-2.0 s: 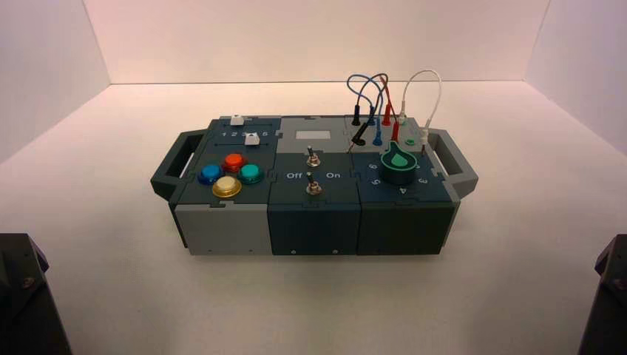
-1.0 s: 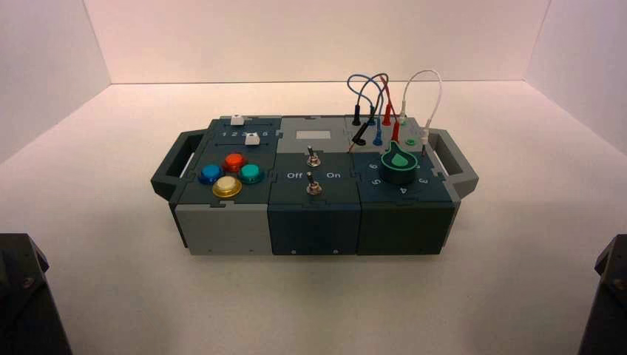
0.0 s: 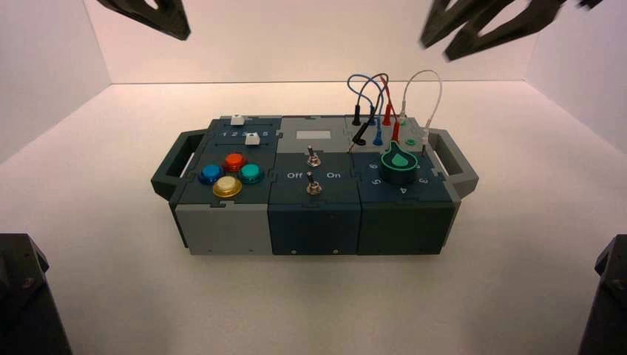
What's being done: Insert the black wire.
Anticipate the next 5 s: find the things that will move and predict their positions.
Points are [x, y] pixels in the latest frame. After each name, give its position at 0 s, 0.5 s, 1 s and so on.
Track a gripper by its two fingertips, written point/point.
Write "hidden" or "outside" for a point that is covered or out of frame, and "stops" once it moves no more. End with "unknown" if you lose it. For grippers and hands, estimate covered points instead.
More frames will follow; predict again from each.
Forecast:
robot's left gripper: [180, 30]/[180, 30] [195, 44]/[195, 44] [195, 45]/[195, 45] [195, 44]/[195, 44] [195, 43]/[195, 43] [193, 40]/[193, 40] [193, 41]/[193, 41] [193, 40]/[193, 40] [193, 40]/[193, 40] [192, 39]/[193, 39] [191, 35]/[191, 35]
robot's right gripper: [417, 19]/[476, 57] [376, 84]/[437, 109] [347, 113]/[408, 133] [333, 124]/[392, 141] [331, 133]/[387, 146] [328, 127]/[382, 140] [333, 124]/[385, 137] [331, 117]/[379, 129] [332, 118]/[379, 130] [341, 123]/[374, 130] [357, 123]/[366, 125]

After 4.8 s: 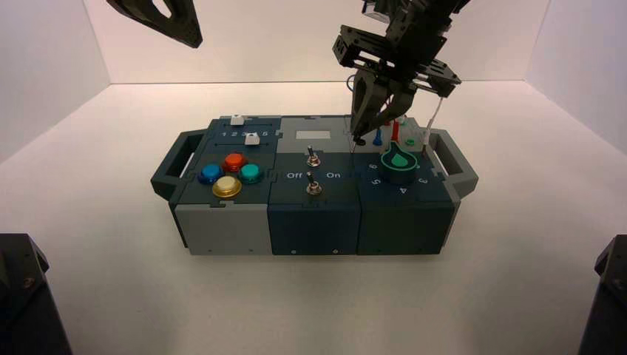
robot's right gripper: [353, 125]/[363, 127] [360, 112]/[369, 113] [358, 108]/[366, 108] [360, 116]/[368, 117] stops

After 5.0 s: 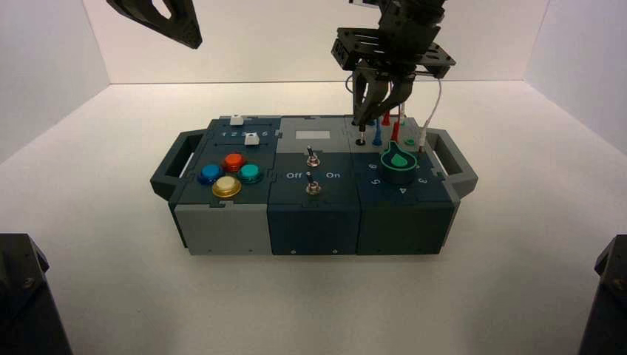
robot's left gripper: [191, 38]/[192, 38] [191, 38]/[191, 38] [191, 37]/[192, 37] [191, 37]/[191, 37] [191, 37]/[191, 37] [191, 37]/[191, 37] [191, 37]/[191, 37] [191, 36]/[192, 37] [191, 36]/[191, 36] [188, 32]/[188, 32] outside
robot's right gripper: [356, 116]/[364, 116] [355, 115]/[363, 116] [355, 115]/[363, 115] [355, 115]/[363, 115] [354, 113]/[362, 113] [354, 114]/[362, 114] [355, 119]/[363, 119] [353, 127]/[361, 127] [353, 137]/[362, 137] [351, 136]/[361, 135] [344, 152]/[386, 146]

